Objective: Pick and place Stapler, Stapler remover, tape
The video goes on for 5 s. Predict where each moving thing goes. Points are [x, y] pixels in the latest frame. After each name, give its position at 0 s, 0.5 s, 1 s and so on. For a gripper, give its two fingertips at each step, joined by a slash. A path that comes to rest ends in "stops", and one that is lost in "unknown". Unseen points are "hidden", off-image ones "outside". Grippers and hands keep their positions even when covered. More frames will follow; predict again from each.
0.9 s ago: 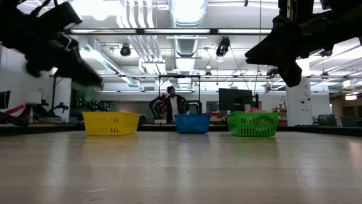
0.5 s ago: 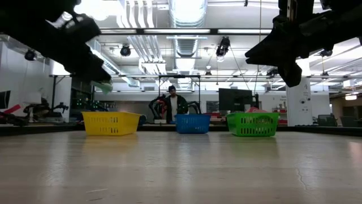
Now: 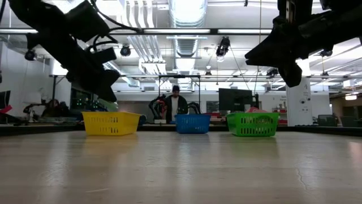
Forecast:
pale green stapler: [108, 103] [109, 114] [109, 125] [110, 130] stops
robot's left gripper: [114, 97]/[114, 97] [116, 101]/[117, 101] [117, 98]/[122, 100] [149, 78]/[149, 78] [131, 40]/[131, 40] [95, 41]/[95, 40] [80, 39]/[79, 38] [70, 42]/[69, 42] stops
robot's right gripper: [245, 58]/[246, 62] [246, 61]/[247, 64] [246, 61]/[247, 64] [250, 71]/[250, 72] [253, 52]/[253, 52] [278, 42]/[278, 42] [288, 53]/[288, 53] [294, 51]/[294, 51] [294, 54]/[293, 54] stops

